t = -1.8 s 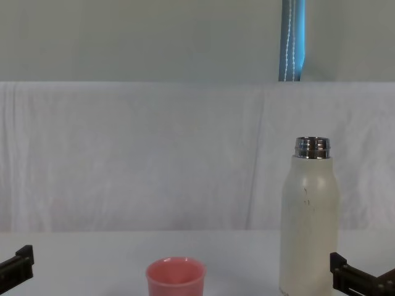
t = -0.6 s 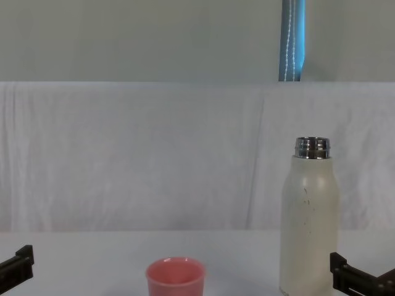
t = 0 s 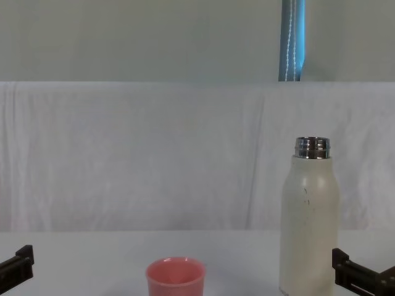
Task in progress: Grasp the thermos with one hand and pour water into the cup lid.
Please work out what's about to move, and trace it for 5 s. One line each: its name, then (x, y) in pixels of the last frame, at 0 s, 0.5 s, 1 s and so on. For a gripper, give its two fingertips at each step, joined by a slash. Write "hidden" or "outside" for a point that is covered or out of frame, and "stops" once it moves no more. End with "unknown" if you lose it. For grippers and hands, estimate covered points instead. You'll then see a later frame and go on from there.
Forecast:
robot's right gripper: (335, 247)/outside (326, 234)/(387, 224) (315, 217)/(373, 207) (305, 206)/(360, 196) (295, 201)/(348, 191) (287, 199)/(340, 190) (288, 201)/(340, 192) (285, 200)/(337, 192) (281, 210)/(332, 201) (281, 214)/(332, 206) (279, 217)/(329, 210)

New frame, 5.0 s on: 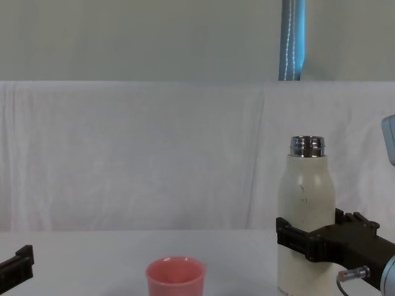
cream thermos bottle: (307, 224) (306, 224) (304, 224) (304, 224) (304, 222) (305, 213) (299, 209) (280, 207) (265, 215) (264, 210) (270, 210)
robot's right gripper: (279, 217)/(329, 210) (277, 218)/(327, 210) (278, 218)/(326, 210) (278, 217)/(326, 210) (278, 217)/(326, 209) (278, 200)/(326, 187) (271, 209)/(316, 179) (254, 218)/(292, 175) (242, 235)/(274, 183) (240, 229)/(269, 177) (243, 228)/(267, 177)

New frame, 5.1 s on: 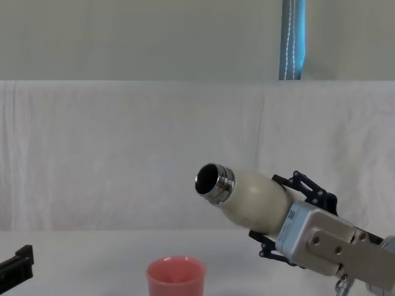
cream thermos bottle: (272, 210) (271, 215) (270, 219) (268, 224) (260, 222) (256, 219) (259, 214) stops
robot's right gripper: (247, 229)/(270, 178) (263, 226)/(287, 176) (265, 246)/(286, 193) (249, 247)/(269, 194) (243, 247)/(260, 194) (240, 243)/(254, 190) (242, 238)/(255, 186) (245, 240)/(256, 188) (244, 242)/(253, 190) (242, 239)/(250, 187) (244, 239)/(251, 187)

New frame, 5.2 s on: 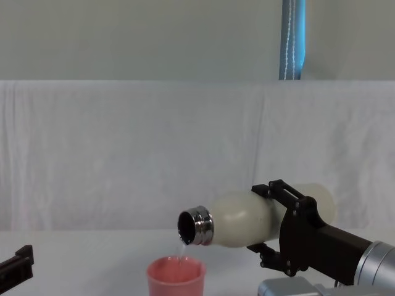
cream thermos bottle: (259, 216) (259, 217) (259, 218) (261, 216) (264, 210) (273, 204) (298, 200) (323, 196) (329, 202) (336, 216) (327, 224)
robot's right gripper: (244, 240)/(251, 189) (244, 241)/(251, 189) (245, 242)/(251, 191) (246, 240)/(255, 189) (248, 232)/(262, 181) (247, 224)/(270, 171) (269, 205)/(306, 164) (293, 192)/(338, 168) (301, 190)/(349, 178) (307, 204)/(355, 192) (303, 209)/(352, 199)

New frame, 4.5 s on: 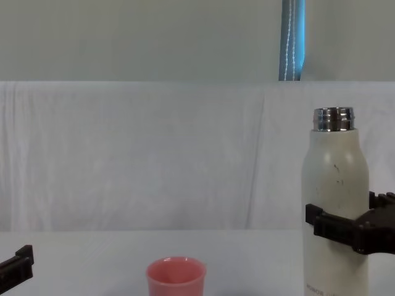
cream thermos bottle: (336, 216) (327, 224) (319, 231) (310, 237) (309, 245) (309, 244) (307, 245) (307, 246) (308, 247) stops
robot's right gripper: (307, 204)/(355, 192) (303, 209)/(352, 199) (292, 216)/(340, 205) (283, 224)/(330, 211) (282, 230)/(329, 219) (281, 229)/(328, 218) (281, 230)/(328, 219) (280, 233)/(327, 221) stops

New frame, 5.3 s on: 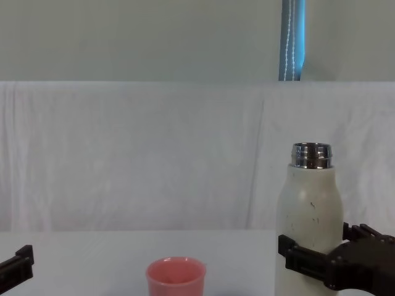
robot's right gripper: (279, 235)/(329, 222) (279, 235)/(329, 222) (290, 238)/(341, 224) (323, 247)/(375, 232) (377, 241)/outside outside outside outside outside (385, 250)/outside (363, 256)/outside

